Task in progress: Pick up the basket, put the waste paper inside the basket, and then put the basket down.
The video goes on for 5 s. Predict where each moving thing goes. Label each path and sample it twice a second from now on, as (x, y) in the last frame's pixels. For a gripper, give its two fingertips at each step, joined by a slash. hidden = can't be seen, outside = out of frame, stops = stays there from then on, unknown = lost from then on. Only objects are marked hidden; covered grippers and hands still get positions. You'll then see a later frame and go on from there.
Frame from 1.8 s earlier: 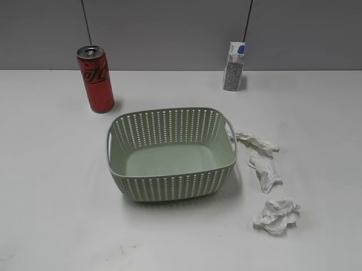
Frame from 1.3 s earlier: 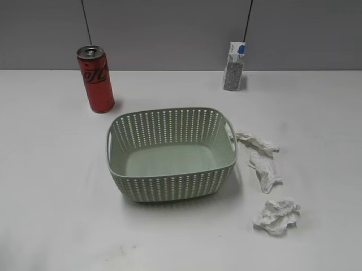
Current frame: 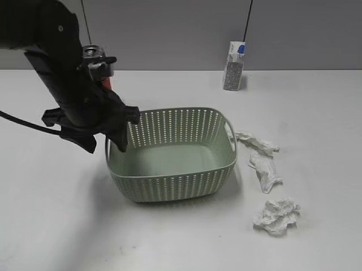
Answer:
green perforated plastic basket: (172, 154) (172, 155) (151, 152) (141, 147) (138, 149) (129, 146) (131, 145) (136, 141) stops
thin twisted white tissue: (251, 142) (251, 142) (251, 142) (251, 142) (251, 142) (250, 143) (249, 123) (194, 131) (153, 147) stops
folded wrinkled white tissue: (266, 172) (266, 172) (266, 172) (266, 172) (266, 172) (264, 173) (259, 179) (259, 179) (259, 179) (258, 179) (252, 148)
robot's left gripper: (97, 149)/(124, 150) (114, 154)/(126, 154) (107, 131)/(107, 131) (88, 125)/(88, 125) (87, 135)/(87, 135) (75, 134)/(75, 134) (76, 134)/(76, 134) (84, 131)/(84, 131) stops
robot's right gripper: outside outside outside (320, 129)/(348, 117) (241, 141)/(259, 129) (240, 143)/(253, 136) (248, 121)/(248, 121) (173, 87)/(173, 87) (159, 108)/(186, 93) (254, 166)/(280, 156) (261, 178)/(270, 175)

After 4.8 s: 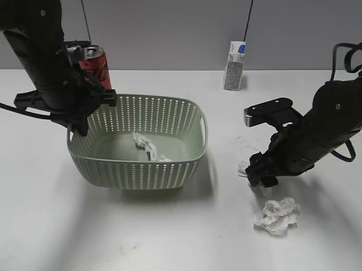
green perforated plastic basket: (137, 142) (137, 142) (136, 143) (136, 144) (136, 143) (137, 142) (139, 140) (139, 139) (143, 135) (154, 133) (163, 143)
thin twisted white tissue: (150, 148) (150, 148) (150, 149) (148, 150) (149, 150) (150, 149) (151, 147) (151, 146) (156, 143) (167, 142) (174, 151)
folded wrinkled white tissue: (257, 179) (244, 102) (188, 61) (172, 142) (164, 145) (164, 144) (165, 142) (166, 142) (172, 139) (184, 138) (190, 147)
crumpled white tissue ball: (277, 216) (277, 216) (277, 216) (277, 216) (277, 214) (275, 202) (260, 128) (189, 72) (156, 127) (163, 126) (170, 136)
robot's left gripper: (84, 133)/(84, 133) (83, 133)/(83, 133) (83, 134)/(83, 134) (82, 134)/(82, 134) (83, 134)/(83, 134) (84, 133)/(84, 133) (85, 131)/(85, 131) (86, 131)/(86, 131) (87, 130)/(87, 130) (104, 122)/(104, 122) (117, 138)/(117, 138)
robot's right gripper: (254, 182)/(277, 172) (260, 141)/(260, 141) (173, 75)/(178, 72) (182, 93)/(212, 80) (266, 205)/(293, 188) (268, 222)/(291, 208) (266, 142)/(266, 142) (170, 77)/(172, 76) (179, 92)/(206, 79) (322, 90)/(354, 83) outside

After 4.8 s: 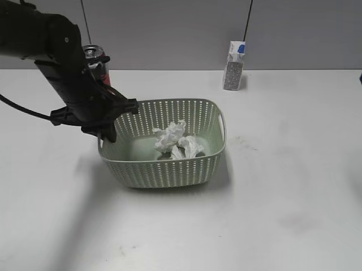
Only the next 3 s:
robot's left gripper: (113, 141)/(113, 141) (106, 138)/(131, 136) (47, 93)/(80, 91) outside outside outside outside

